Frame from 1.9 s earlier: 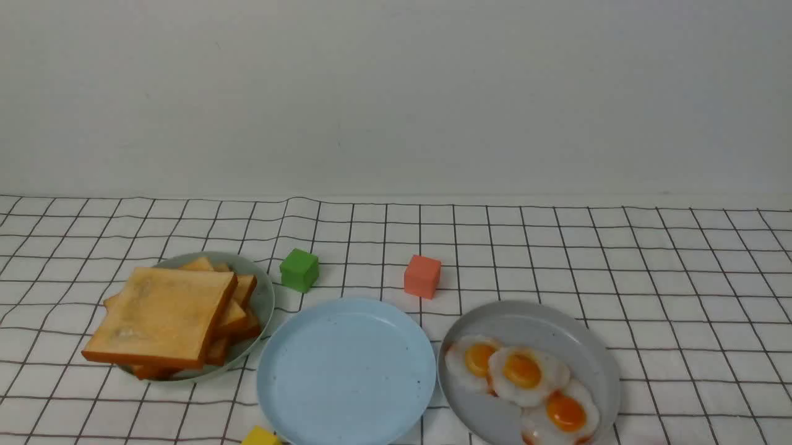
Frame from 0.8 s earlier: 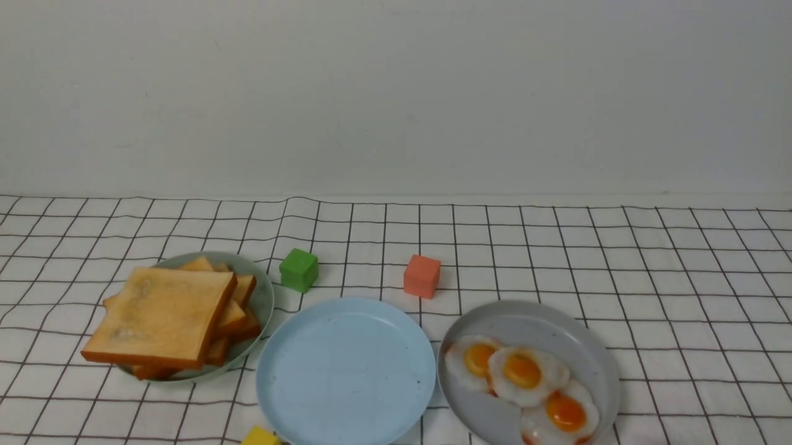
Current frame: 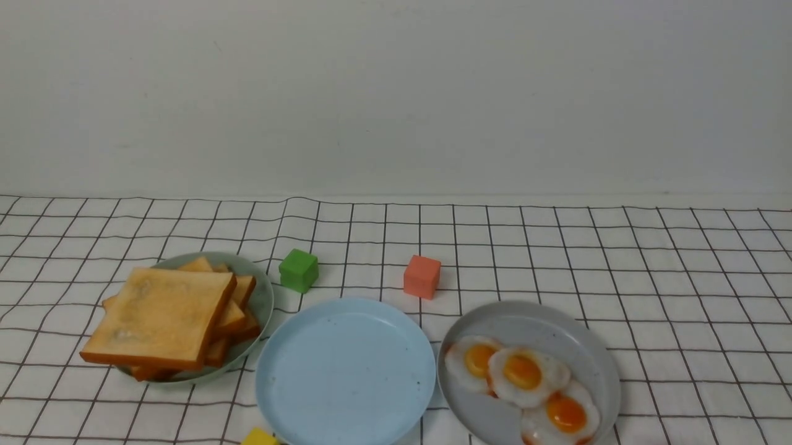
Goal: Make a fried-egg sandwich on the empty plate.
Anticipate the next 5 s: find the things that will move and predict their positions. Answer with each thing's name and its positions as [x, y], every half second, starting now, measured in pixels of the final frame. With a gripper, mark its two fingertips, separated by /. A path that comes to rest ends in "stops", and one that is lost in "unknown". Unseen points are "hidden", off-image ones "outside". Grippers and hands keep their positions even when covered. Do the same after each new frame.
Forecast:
toast slice with grey smudges: [161, 318] [161, 318] [161, 318] [161, 318] [161, 318] [161, 318] [163, 319] [163, 277] [252, 278] [348, 347] [345, 362]
robot's left gripper: outside outside [38, 183]/[69, 167] [85, 315]/[114, 303] [74, 301]/[96, 288] [83, 305]/[113, 288] [119, 320]/[138, 308] [108, 304]/[116, 299] [220, 264]/[228, 260] [307, 336]/[315, 333] [281, 332]/[327, 316]
robot's right gripper: outside outside outside [593, 355]/[615, 349] [575, 376]/[597, 367] [569, 377]/[591, 369] [568, 370]/[590, 363] [569, 374]/[591, 367] [597, 377]/[620, 370] [639, 379]/[665, 372] [636, 354]/[663, 347]

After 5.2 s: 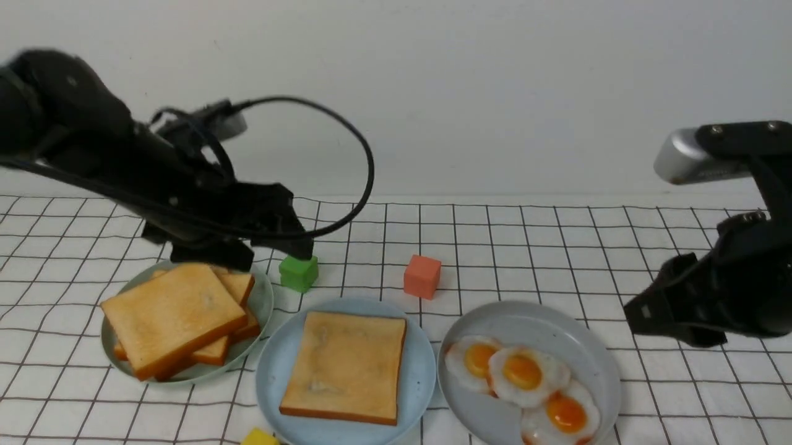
fried egg with yellow-orange yolk: [528, 375] [528, 375] [528, 375] [528, 374] [523, 372] [517, 361] stops
fried egg with dark orange yolk: [559, 414] [559, 414] [559, 414] [558, 415] [551, 419] [538, 422] stops
robot's left gripper: [258, 262]/[312, 252] [355, 396]/[356, 397] [316, 425]/[316, 425] [301, 434]/[301, 434] [293, 440]/[293, 440] [259, 441]/[259, 441] [227, 441]/[227, 441] outside outside stops
robot's right gripper: [628, 319]/[661, 310] [600, 331]/[632, 325] [536, 343]/[553, 328] [520, 344]/[527, 326] [521, 356]/[522, 354] [526, 333]/[526, 333] [522, 324]/[522, 323] [519, 331]/[527, 314] [511, 344]/[517, 328] [510, 346]/[511, 346] [517, 342]/[517, 342]

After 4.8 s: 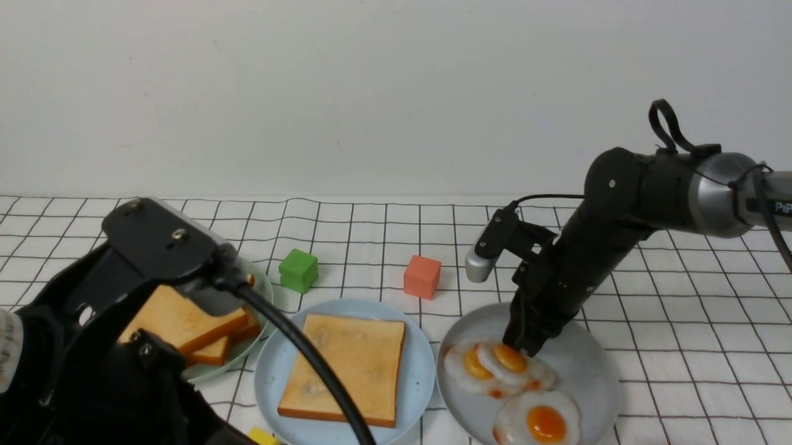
golden toast slice: [174, 318] [174, 318] [174, 318] [174, 318] [174, 318] [174, 318] [174, 318] [175, 317] [186, 317] [239, 321] [293, 324]
fried egg with yellow-orange yolk: [515, 363] [523, 360] [504, 352] [424, 326] [348, 357] stops
robot's left gripper: outside outside outside outside outside [147, 353]/[159, 356] [153, 303]/[163, 299] [75, 321]/[105, 296] [107, 328]/[131, 306] [118, 304]/[130, 294] [212, 263]/[223, 259]
robot's right gripper: [511, 345]/[511, 344] [521, 325]/[521, 325] [504, 318]/[504, 318] [434, 294]/[434, 293] [355, 322]/[356, 320] [409, 224]/[435, 194] [531, 234]/[563, 194] [579, 292]/[607, 240] [579, 295]/[607, 242] [577, 309]/[604, 256] [580, 333]/[604, 279]

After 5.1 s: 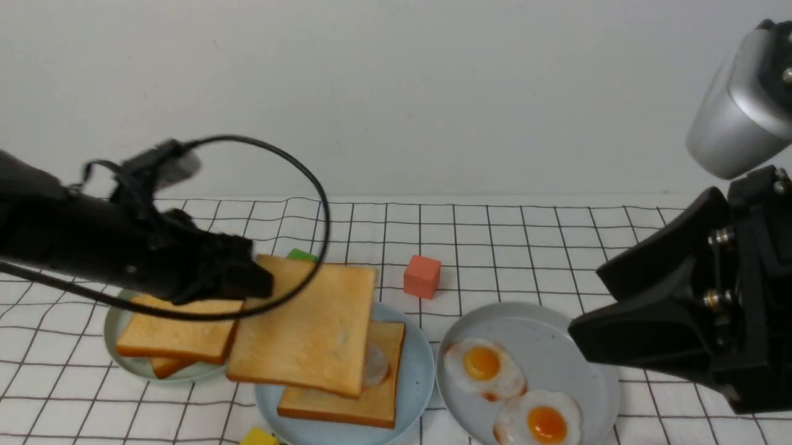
golden toast slice: [303, 325] [346, 360] stops
robot's left gripper: [257, 289]/[268, 287] [308, 320]/[319, 319] [286, 300]/[325, 299] [253, 292]/[272, 292] outside outside outside outside outside stops
robot's right gripper: [582, 338]/[606, 284] [593, 369]/[614, 313] [658, 324]/[662, 318] outside outside outside outside outside outside outside outside

